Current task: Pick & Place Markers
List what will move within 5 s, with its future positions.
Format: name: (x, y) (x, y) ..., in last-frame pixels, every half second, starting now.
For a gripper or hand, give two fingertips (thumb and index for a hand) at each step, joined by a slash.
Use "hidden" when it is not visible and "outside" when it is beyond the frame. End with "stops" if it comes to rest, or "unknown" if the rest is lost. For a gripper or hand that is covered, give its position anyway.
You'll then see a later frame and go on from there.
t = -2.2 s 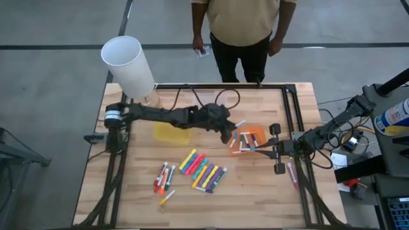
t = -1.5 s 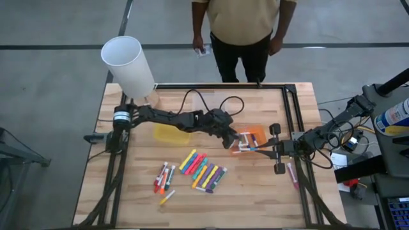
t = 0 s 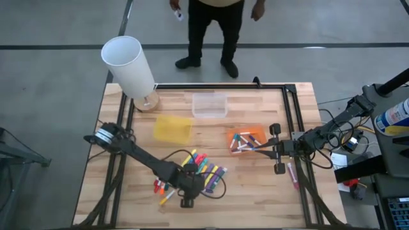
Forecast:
white marker with purple cap: hidden (204, 190) (211, 183) (218, 177) (232, 139) (240, 129) (240, 132) (241, 140) (241, 149) stops
hand on the left: (179, 9)/(175, 11) (181, 15)/(177, 19) (107, 18)/(105, 22) (33, 20)/(33, 26) (15, 21)/(12, 26) outside outside outside outside outside outside
robot's left gripper: (200, 186)/(199, 194) (202, 187)/(201, 194) (203, 189)/(202, 190) (214, 174)/(214, 175) (233, 136)/(233, 137) (237, 128)/(237, 129) (237, 132)/(237, 133) (232, 140)/(234, 145) (202, 166)/(202, 173) (180, 186)/(181, 192) (171, 197)/(173, 203)

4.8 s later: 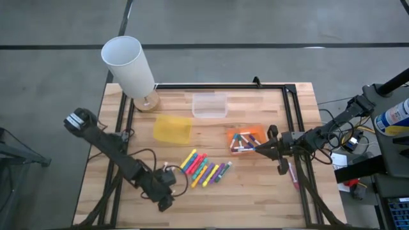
white marker with yellow cap: (167, 197) hidden hidden (165, 198) (164, 197) (170, 195) (188, 188) (206, 171) (217, 163) (218, 164) (223, 160)
robot's left gripper: (173, 193)/(175, 200) (172, 199)/(174, 206) (167, 202)/(169, 209) (164, 196)/(166, 204) (163, 195)/(165, 202) (166, 197)/(166, 198) (188, 190)/(188, 191) (205, 169)/(205, 170) (215, 162)/(215, 163) stops
robot's right gripper: (255, 150)/(255, 149) (254, 151)/(254, 149) (254, 151)/(254, 149) (254, 151)/(254, 149) (254, 151)/(254, 149) (254, 151)/(254, 149) (249, 161)/(248, 157) (240, 169)/(240, 164) (226, 167)/(226, 162) (222, 164)/(222, 158) (222, 162)/(222, 162)

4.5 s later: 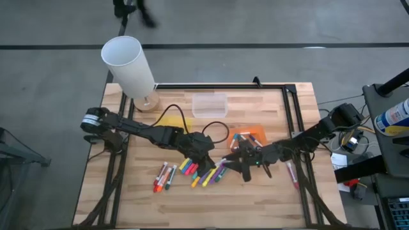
white marker with yellow cap: (218, 164) (223, 160) (229, 157) (235, 153) (251, 138) (256, 134) (252, 139) (250, 144) (247, 145) stops
robot's left gripper: (215, 163)/(215, 164) (214, 164)/(215, 165) (215, 161)/(216, 166) (212, 160)/(212, 166) (210, 167)/(209, 174) (206, 171)/(205, 178) (197, 168)/(198, 175) (188, 170)/(189, 176) (166, 177)/(169, 183) (156, 188)/(160, 194) (154, 185)/(158, 191)
robot's right gripper: (222, 164)/(222, 158) (222, 162)/(222, 162) (223, 164)/(223, 164) (232, 155)/(232, 154) (256, 134)/(257, 134) (258, 134)/(258, 134) (254, 138)/(255, 137) (250, 140)/(254, 135) (244, 141)/(249, 134) stops

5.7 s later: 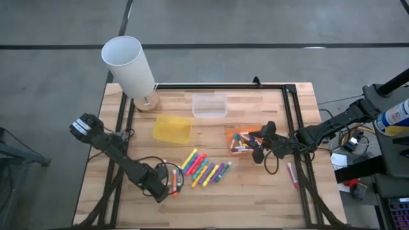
white marker with red cap: (165, 181) (170, 181) (182, 180) (198, 168) (207, 164) (215, 159) (219, 157) (220, 157) (237, 144) (248, 137) (247, 140)
thick marker with dark red cap: (162, 172) (167, 169) (173, 170) stops
robot's left gripper: (157, 187)/(159, 191) (165, 187)/(165, 188) (177, 184)/(177, 184) (198, 169)/(198, 169) (207, 159)/(207, 159) (209, 158)/(209, 158) (209, 158)/(209, 158) (211, 154)/(211, 157) (209, 153)/(210, 159) (208, 153)/(209, 160) (205, 155)/(206, 161)
robot's right gripper: (244, 141)/(248, 134) (242, 142)/(246, 135) (240, 153)/(242, 145) (234, 162)/(233, 154) (224, 162)/(224, 153) (220, 157)/(220, 149) (220, 155)/(220, 154) (221, 156)/(221, 156) (236, 145)/(237, 145) (250, 133)/(250, 133) (247, 135)/(250, 132)

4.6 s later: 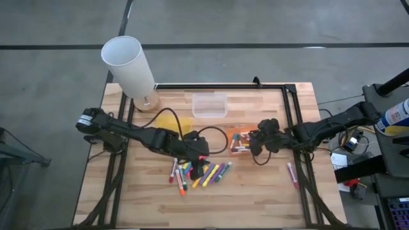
white marker with red cap: (249, 137) (246, 141) (243, 144) stops
thick marker with dark red cap: (173, 170) (173, 170) (173, 170) (173, 170) (173, 170) (173, 170) (173, 170) (173, 169) (175, 166) (181, 155) (181, 133)
robot's left gripper: (208, 154)/(209, 160) (205, 155)/(206, 161) (199, 158)/(200, 165) (182, 163)/(184, 168) (172, 160)/(175, 165) (174, 161)/(178, 165) (173, 161)/(177, 165) (176, 163)/(177, 164) (176, 158)/(177, 160) (181, 141)/(181, 143) (179, 126)/(179, 129)
robot's right gripper: (249, 133)/(250, 132) (247, 135)/(250, 131) (245, 143)/(248, 137) (243, 150)/(245, 145) stops

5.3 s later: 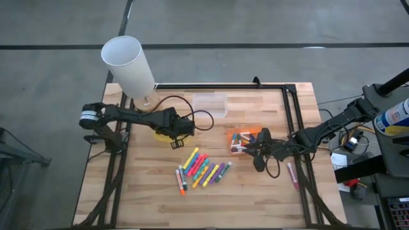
thick marker with orange cap: (180, 182) (180, 182) (180, 182) (180, 182) (180, 182) (180, 182) (179, 182) (177, 180) (178, 178) (182, 150) (178, 127)
robot's left gripper: (177, 126)/(178, 128) (179, 123)/(180, 127) (179, 128)/(180, 134) (180, 156)/(180, 162) (184, 177)/(182, 183) (181, 178)/(178, 183) (181, 177)/(178, 182) (179, 178)/(177, 183) (176, 176)/(175, 178) (175, 140)/(175, 142) (172, 128)/(172, 130)

